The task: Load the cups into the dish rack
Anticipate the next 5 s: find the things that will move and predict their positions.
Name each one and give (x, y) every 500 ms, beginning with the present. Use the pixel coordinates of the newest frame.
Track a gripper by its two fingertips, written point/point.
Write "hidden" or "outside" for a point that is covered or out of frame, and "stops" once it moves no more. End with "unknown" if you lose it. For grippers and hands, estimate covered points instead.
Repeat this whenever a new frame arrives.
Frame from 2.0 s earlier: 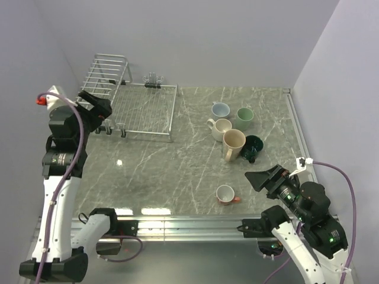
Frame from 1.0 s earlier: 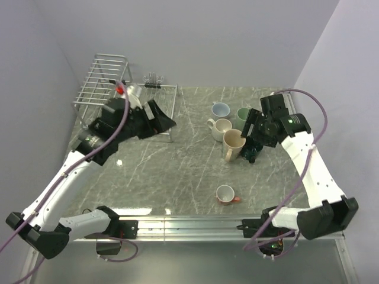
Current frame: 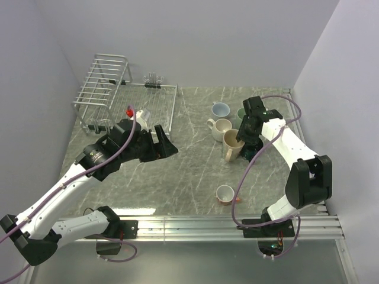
tall beige patterned mug: (233, 144) (233, 143) (225, 127) (209, 127) (204, 126) (197, 127) (197, 126) (195, 125) (198, 130) (189, 126) (177, 106)
robot's left gripper: (160, 153)/(177, 150) (159, 154)/(176, 150) (168, 146)/(184, 140) (177, 131)/(182, 124) (179, 131)/(176, 125) (186, 127)/(182, 121) (190, 123)/(186, 118) (190, 122)/(186, 117) (193, 129)/(194, 124) (175, 124)/(180, 117) (165, 109)/(176, 100)
robot's right gripper: (239, 141)/(245, 144) (243, 145)/(243, 145) (235, 131)/(235, 131) (221, 125)/(222, 126) (218, 125)/(218, 126) (207, 132)/(207, 132) (207, 130)/(207, 131) (206, 128)/(206, 128) (204, 124)/(207, 134) (205, 131)/(211, 141) (212, 133)/(218, 144)

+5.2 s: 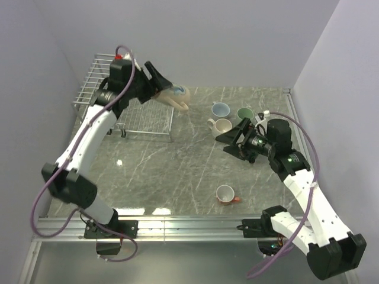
tall beige patterned mug: (172, 96) (163, 93) (158, 93) (161, 92) (165, 91) stops
robot's left gripper: (157, 93)/(171, 84) (151, 90)/(166, 82) (145, 90)/(158, 83) (156, 83)/(169, 81) (160, 80)/(176, 80) (160, 79)/(176, 77) (150, 59)/(168, 55) (146, 54)/(166, 49) (152, 96)/(172, 93) (147, 103)/(167, 100) (162, 112)/(178, 110)
robot's right gripper: (217, 138)/(223, 148) (226, 155)/(236, 163) (225, 144)/(237, 152) (225, 133)/(237, 141) (226, 132)/(238, 140) (224, 130)/(236, 139) (223, 133)/(234, 143) (225, 130)/(235, 138) (228, 130)/(237, 135) (227, 133)/(228, 133) (227, 140)/(227, 140)

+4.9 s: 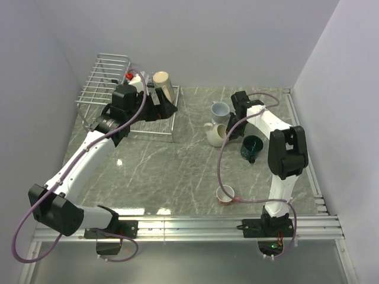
round white mug: (217, 134) (197, 118) (189, 122) (173, 129) (167, 127) (167, 128) (169, 126) (168, 126) (167, 128) (160, 128) (158, 111)
robot's left gripper: (158, 110)/(176, 108) (172, 112)/(181, 111) (169, 102)/(178, 106) (173, 107)/(183, 112) (172, 106)/(181, 111) (175, 108)/(179, 111) (177, 106)/(183, 113) (175, 107)/(177, 109) (175, 110)/(177, 111) (160, 119)/(163, 118) (152, 104)/(155, 103)
robot's right gripper: (228, 139)/(228, 139) (205, 126)/(205, 126) (193, 132)/(193, 132) (178, 139)/(178, 139) (171, 137)/(171, 137) (172, 139)/(172, 139) (173, 135)/(173, 135) (173, 136)/(173, 136) (175, 120)/(180, 138) (208, 125)/(216, 141) (208, 129)/(217, 144)

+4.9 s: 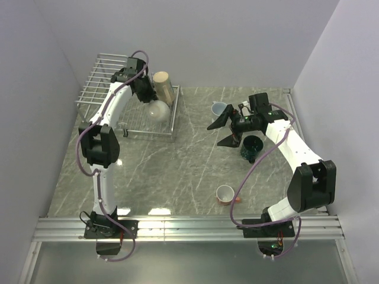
tall beige patterned mug: (164, 88) (164, 88) (164, 88) (164, 88) (162, 89) (158, 88) (157, 88) stops
metal wire dish rack: (128, 99) (128, 99) (127, 99) (127, 99) (125, 99) (121, 98) (119, 100) stops
robot's left gripper: (155, 101)/(158, 100) (154, 108)/(156, 106) (154, 113)/(164, 99) (154, 114)/(163, 99) (150, 120)/(160, 105) (148, 118)/(158, 102) (147, 125)/(157, 109) (145, 114)/(158, 102) (140, 106)/(155, 96) (140, 90)/(147, 85) (140, 126)/(146, 124)
robot's right gripper: (208, 129)/(217, 144) (208, 131)/(217, 145) (208, 132)/(217, 146) (208, 133)/(217, 147) (208, 134)/(218, 147) (210, 136)/(219, 150) (211, 139)/(220, 152) (210, 141)/(220, 154) (210, 141)/(220, 154) (210, 142)/(220, 155) (212, 148)/(221, 161)

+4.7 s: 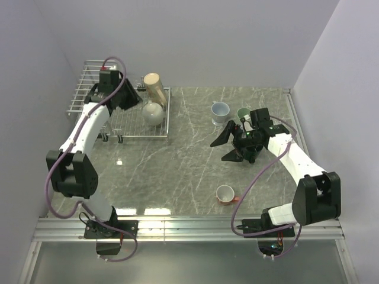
round white mug: (153, 114) (153, 113) (154, 110) (155, 107) stops
light blue footed mug: (220, 113) (220, 113) (220, 113) (220, 113) (220, 113) (220, 113) (220, 113) (219, 114) (216, 114) (204, 111) (196, 105)
robot's left gripper: (137, 104)/(142, 101) (143, 130)/(148, 128) (144, 124)/(149, 122) (145, 125)/(157, 120) (139, 125)/(156, 118) (137, 117)/(154, 108) (140, 130)/(158, 122) (141, 129)/(159, 121) (137, 129)/(155, 121) (147, 125)/(162, 117) (155, 112)/(164, 108)
robot's right gripper: (211, 146)/(221, 158) (212, 148)/(222, 161) (212, 150)/(223, 162) (211, 149)/(222, 162) (211, 144)/(222, 156) (218, 109)/(230, 119) (219, 108)/(231, 117) (216, 113)/(226, 119) (221, 121)/(221, 121) (210, 120)/(211, 120) (198, 114)/(198, 115)

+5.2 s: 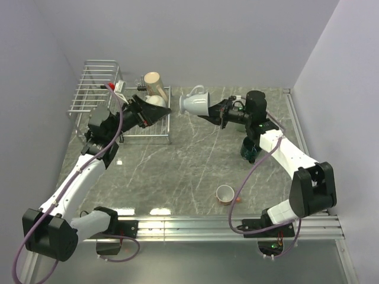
light blue footed mug: (195, 103) (194, 104) (191, 106) (188, 108) (188, 108) (187, 111) (173, 112) (158, 116) (155, 122) (157, 122) (158, 121)
robot's left gripper: (164, 111)/(170, 109) (174, 109)/(177, 110) (180, 110)/(181, 111) (182, 113)/(183, 114) (182, 113)/(183, 114) (178, 116)/(183, 115) (163, 117)/(174, 114) (147, 120)/(162, 117) (146, 124)/(160, 122) (150, 125)/(164, 123) (148, 118)/(168, 114)
robot's right gripper: (198, 112)/(198, 113) (197, 112)/(197, 113) (190, 120)/(190, 121) (189, 118)/(188, 119) (189, 119)/(189, 120) (189, 112)/(190, 130) (199, 118)/(204, 134) (215, 140)/(224, 153) (219, 143)/(228, 155) stops

